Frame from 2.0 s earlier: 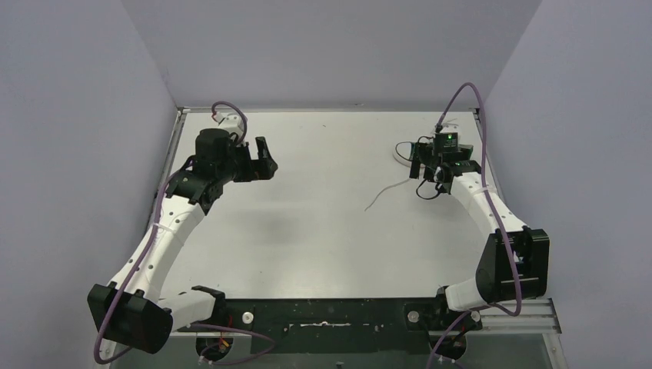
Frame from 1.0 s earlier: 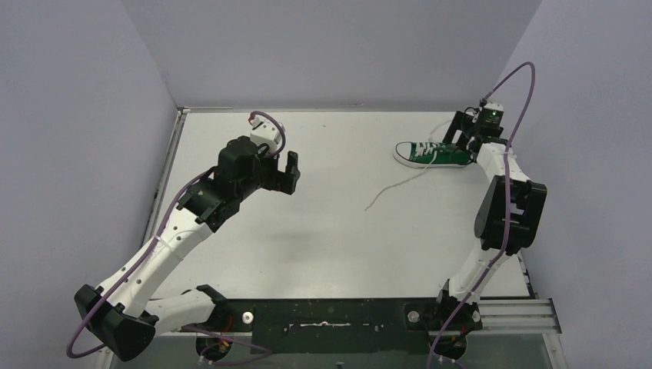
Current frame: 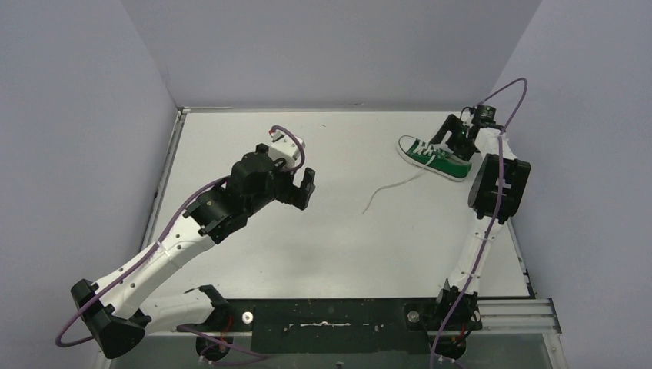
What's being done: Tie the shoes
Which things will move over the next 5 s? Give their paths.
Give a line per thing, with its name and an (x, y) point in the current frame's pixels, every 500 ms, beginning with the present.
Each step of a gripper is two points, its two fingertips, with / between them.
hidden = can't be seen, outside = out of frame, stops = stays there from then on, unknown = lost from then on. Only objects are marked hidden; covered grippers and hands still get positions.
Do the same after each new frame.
green sneaker with white laces: (434, 158) (400, 188) (344, 209) (333, 208) (339, 212) stops
robot's left gripper: (284, 169)/(314, 186) (303, 177)/(329, 189) (300, 204)/(322, 204) (282, 200)/(306, 197) (312, 229)/(333, 222) (287, 188)/(309, 183) (290, 188)/(309, 188) (278, 205)/(279, 205) (281, 189)/(298, 191) (294, 190)/(295, 190) (252, 216)/(253, 216)
robot's right gripper: (429, 145)/(447, 159) (402, 169)/(419, 185) (344, 197)/(362, 214) (362, 198)/(385, 212) (357, 196)/(377, 213) (367, 186)/(386, 205) (360, 194)/(374, 216) (376, 208)/(377, 210) (405, 205)/(406, 207) (413, 204)/(416, 206) (369, 205)/(383, 219)

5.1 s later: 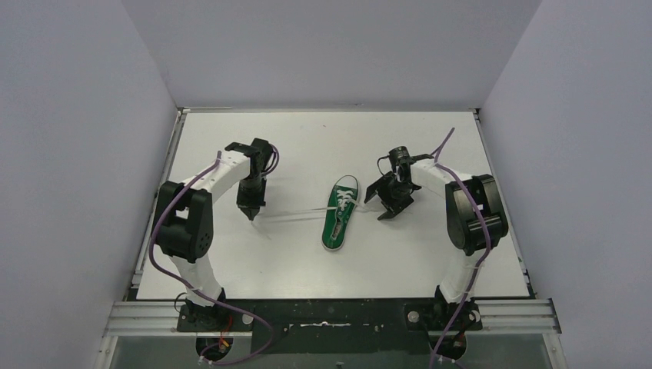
robot's left gripper: (251, 218)/(252, 219) (253, 219)/(254, 219) (244, 212)/(263, 214) (315, 200)/(322, 205) (322, 211)/(324, 213) (327, 198)/(327, 198) (344, 195)/(344, 196) (351, 197)/(351, 197) (350, 196)/(352, 199) (354, 192)/(357, 196) (355, 194)/(355, 194)
robot's right gripper: (367, 202)/(379, 218) (378, 212)/(378, 213) (404, 208)/(405, 209) (393, 194)/(394, 195) (390, 194)/(391, 195) (388, 188)/(389, 189) (355, 162)/(357, 163) (353, 160)/(354, 161) (352, 159)/(353, 161) (352, 159)/(353, 160) (357, 156)/(358, 157)

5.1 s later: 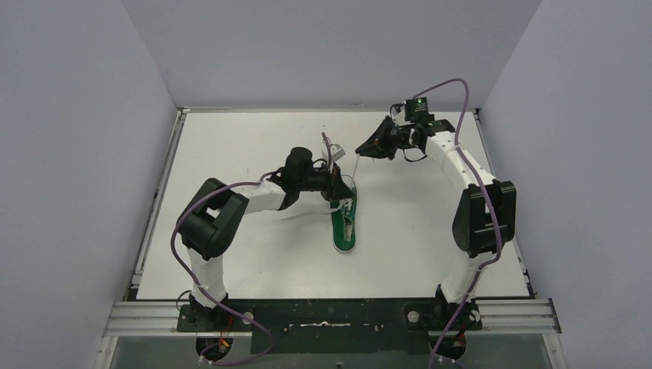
robot's right gripper: (356, 152)/(357, 154) (312, 176)/(320, 182) (366, 169)/(384, 178) (331, 221)/(338, 197) (325, 225)/(318, 206) (323, 210)/(322, 209) (347, 193)/(348, 192) (356, 165)/(358, 166) (376, 172)/(385, 176) (347, 192)/(357, 177) (342, 200)/(350, 183)

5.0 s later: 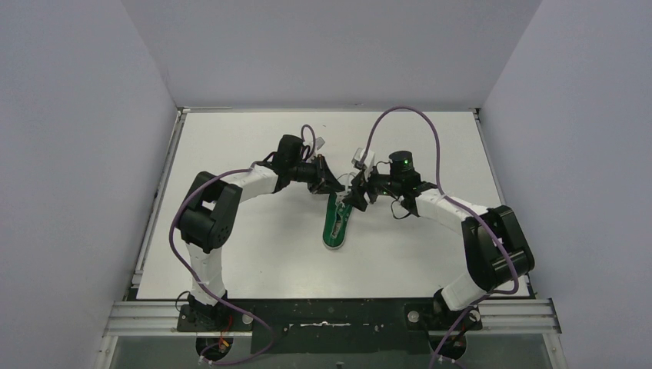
robot's left gripper: (344, 190)/(345, 190) (344, 192)/(344, 192) (341, 191)/(342, 191) (340, 191)/(341, 191) (328, 192)/(331, 190) (323, 200)/(330, 204) (333, 196)/(339, 202) (342, 190)/(345, 192) (343, 191)/(343, 192) (349, 188)/(350, 188) (346, 185)/(346, 185)
robot's right gripper: (343, 199)/(350, 182) (337, 202)/(346, 186) (339, 196)/(340, 194) (343, 195)/(343, 194) (339, 194)/(340, 194) (339, 190)/(340, 190) (340, 189)/(340, 190) (341, 188)/(341, 188) (341, 187)/(342, 187) (362, 182)/(371, 181) (342, 196)/(348, 189)

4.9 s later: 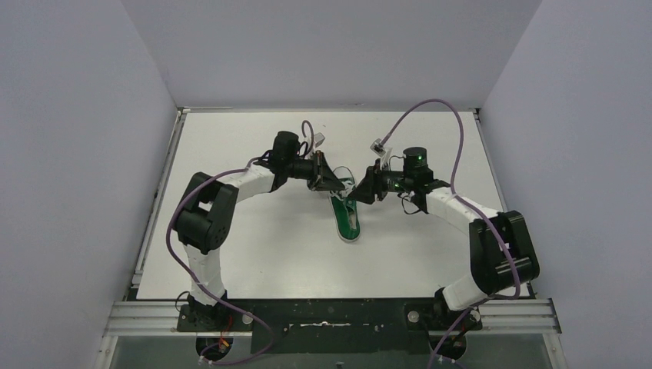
robot's left gripper: (345, 188)/(345, 188) (347, 185)/(347, 184) (346, 183)/(346, 182) (322, 189)/(332, 181) (322, 186)/(329, 198) (334, 188)/(339, 201) (332, 190)/(333, 191) (317, 205)/(318, 205) (296, 218)/(297, 218) (291, 223)/(301, 225) (326, 200)/(334, 206)
robot's right gripper: (349, 195)/(355, 190) (337, 200)/(342, 192) (337, 195)/(338, 195) (353, 205)/(354, 206) (354, 203)/(355, 204) (353, 201)/(354, 202) (355, 202)/(356, 202) (383, 203)/(385, 203) (398, 207)/(400, 208) (399, 202)/(401, 202) (393, 203)/(395, 204)

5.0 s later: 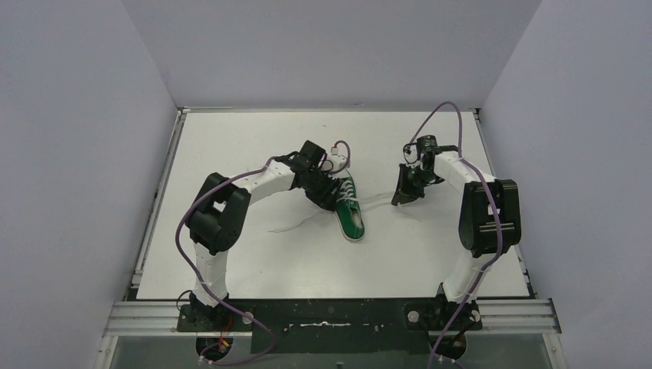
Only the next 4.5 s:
robot's left gripper: (327, 203)/(335, 209) (331, 208)/(331, 208) (337, 194)/(337, 195) (341, 196)/(341, 197) (341, 199)/(341, 200) (345, 192)/(346, 192) (344, 191)/(344, 192) (341, 201)/(341, 202) (342, 205)/(342, 205) (342, 196)/(343, 196)
robot's right gripper: (393, 203)/(394, 204) (392, 202)/(394, 202) (392, 216)/(402, 220) (398, 223)/(415, 235) (404, 212)/(413, 231) (407, 207)/(408, 209) (339, 132)/(340, 132) (311, 186)/(312, 186) (310, 199)/(321, 205) (354, 169)/(368, 172)

